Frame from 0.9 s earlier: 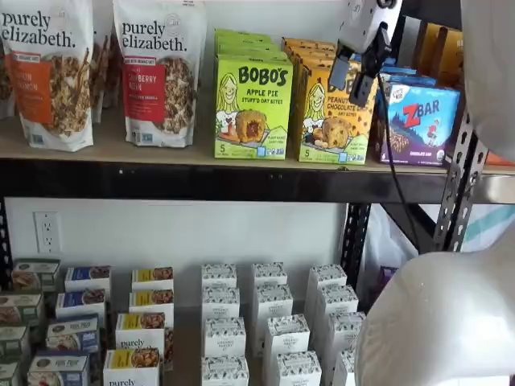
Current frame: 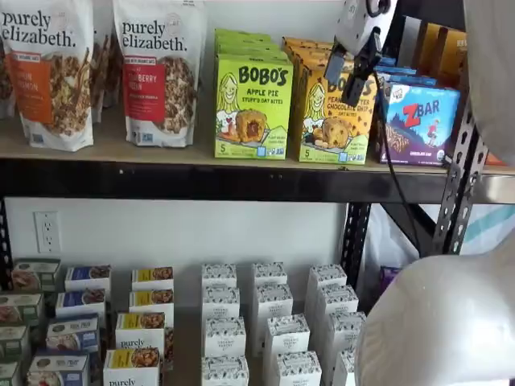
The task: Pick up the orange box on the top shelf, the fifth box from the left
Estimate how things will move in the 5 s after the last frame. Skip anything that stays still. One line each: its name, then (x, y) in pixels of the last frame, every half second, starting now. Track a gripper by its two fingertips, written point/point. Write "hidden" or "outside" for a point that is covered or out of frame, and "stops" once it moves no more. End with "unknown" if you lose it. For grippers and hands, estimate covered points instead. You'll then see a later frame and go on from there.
white robot gripper with black fingers: (331, 81)/(348, 105) (336, 60)/(351, 86) (338, 56)/(353, 80) (337, 56)/(353, 80) (335, 65)/(351, 88) (334, 74)/(350, 98) (332, 81)/(348, 106) (333, 85)/(346, 108) (334, 91)/(343, 109) (336, 96)/(341, 109) (336, 96)/(341, 108)

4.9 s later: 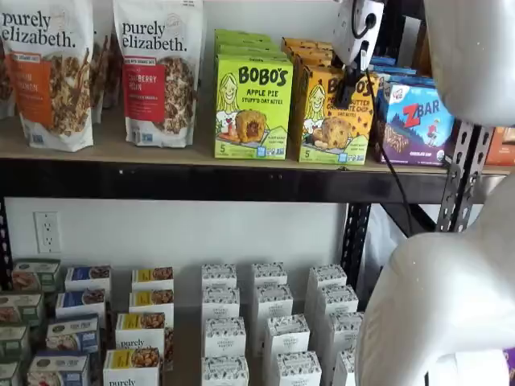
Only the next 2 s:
orange Bobo's peanut butter chocolate chip box: (336, 114) (336, 114) (336, 113) (343, 113) (348, 113)
white robot gripper with black fingers: (336, 96)/(341, 109) (336, 95)/(342, 106) (336, 92)/(341, 104) (341, 92)/(347, 103) (346, 91)/(352, 102)

